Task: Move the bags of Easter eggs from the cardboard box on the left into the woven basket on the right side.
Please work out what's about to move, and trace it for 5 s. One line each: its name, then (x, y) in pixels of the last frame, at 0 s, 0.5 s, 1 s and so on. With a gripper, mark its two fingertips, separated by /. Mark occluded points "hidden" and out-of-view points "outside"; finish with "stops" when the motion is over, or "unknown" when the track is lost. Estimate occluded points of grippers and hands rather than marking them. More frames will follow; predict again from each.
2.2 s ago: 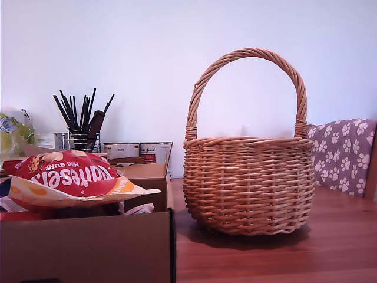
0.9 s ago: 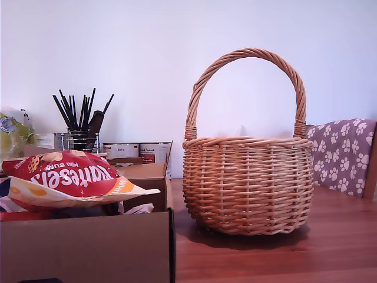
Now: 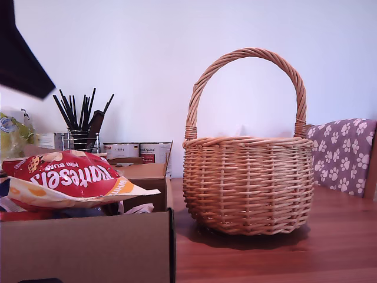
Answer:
red Maltesers bag: (74, 180) (76, 185) (77, 189) (82, 166) (123, 110) (172, 46) (263, 68) (257, 87) (244, 108) hidden hidden
black gripper: (50, 93)/(34, 90) (67, 172)/(55, 157) (65, 202)/(59, 185) (73, 163)/(70, 153) (113, 102)/(107, 99) (160, 39)/(152, 44) (244, 71)/(232, 74) (246, 95)/(228, 93) (238, 95)/(221, 97) (240, 97)/(216, 98) (199, 89)/(178, 86)

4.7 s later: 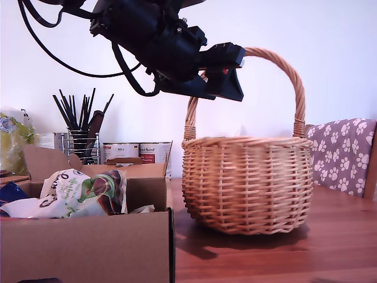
white and green chocolate egg bag: (74, 199) (74, 199) (74, 199) (74, 199) (74, 199) (81, 201) (88, 203) (111, 178) (160, 126) (209, 73) (236, 83)
black gripper: (242, 98)/(214, 98) (169, 82)/(154, 78) (100, 112)/(92, 109) (110, 145)/(81, 148) (140, 166)/(84, 177) (133, 178)/(89, 182) (127, 190)/(94, 188) (141, 165)/(118, 161) (183, 104)/(162, 107) (224, 42)/(206, 52) (248, 58)/(232, 67)

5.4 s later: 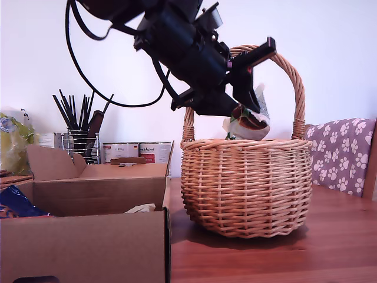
blue and green candy bag: (21, 217) (21, 217) (21, 217) (21, 217) (21, 217) (21, 217) (21, 217) (27, 220) (33, 222) (48, 188) (86, 98)
white and brown chocolate egg bag: (112, 228) (112, 228) (112, 228) (112, 228) (112, 228) (112, 228) (112, 228) (117, 228) (121, 228) (125, 228) (127, 228)
cardboard box: (85, 221) (85, 221) (85, 221) (85, 221) (85, 221) (85, 221) (85, 221) (88, 220) (91, 220) (93, 220) (95, 219)
black gripper: (259, 112)/(243, 114) (261, 107)/(240, 114) (237, 85)/(224, 91) (178, 73)/(173, 73) (99, 95)/(93, 95) (63, 152)/(37, 156) (62, 226)/(5, 231) (57, 228)/(14, 228) (52, 230)/(23, 226) (63, 189)/(44, 182) (107, 83)/(92, 81)

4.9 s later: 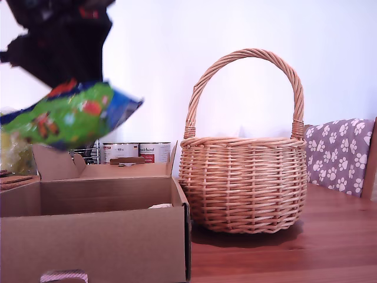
blue and green candy bag: (71, 115) (149, 53) (219, 56) (254, 93) (253, 109) (239, 106) (234, 112) (237, 127) (240, 141) (242, 148) (243, 149)
woven basket: (242, 161) (242, 161) (242, 161) (240, 160) (236, 158) (235, 157) (235, 157) (233, 158) (232, 159) stops
black gripper: (92, 105)/(75, 99) (164, 32)/(150, 38) (232, 34)/(217, 46) (267, 81)/(249, 89) (265, 104)/(248, 107) (250, 100)/(234, 102) (251, 102)/(233, 105) (265, 112)/(242, 116) (279, 121)/(251, 126) (270, 132)/(244, 134) (264, 131)/(244, 131)

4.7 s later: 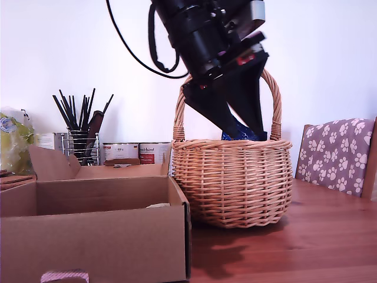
blue and green candy bag: (243, 149) (243, 149) (243, 149) hidden hidden hidden hidden (283, 152) stops
woven basket: (232, 160) (232, 160) (232, 160) (243, 163) (266, 167) (276, 169) stops
black gripper: (261, 137)/(236, 137) (266, 128)/(249, 127) (267, 162)/(252, 151) (296, 159)/(273, 156) (313, 162)/(290, 160) (285, 147)/(266, 145) (229, 119)/(215, 117) (172, 92)/(164, 88) (122, 77)/(117, 76) (110, 99)/(100, 101) (117, 194)/(111, 185)

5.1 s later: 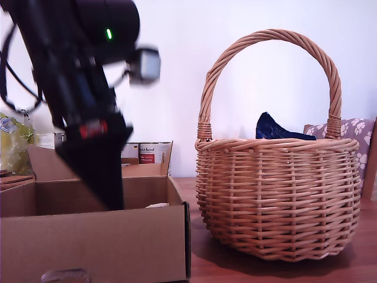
white and brown chocolate egg bag: (127, 228) (127, 228) (127, 228) (123, 221) (129, 174) (176, 115) (224, 56) (272, 58) (265, 115) (260, 133) (262, 133)
black gripper: (118, 215)/(114, 203) (124, 255)/(118, 236) (124, 254)/(119, 240) (122, 233)/(119, 226) (131, 178)/(127, 172) (177, 114)/(169, 114) (222, 50)/(211, 56) (270, 53)/(254, 60) (263, 116)/(249, 113) (279, 117)/(243, 117) (257, 98)/(228, 105)

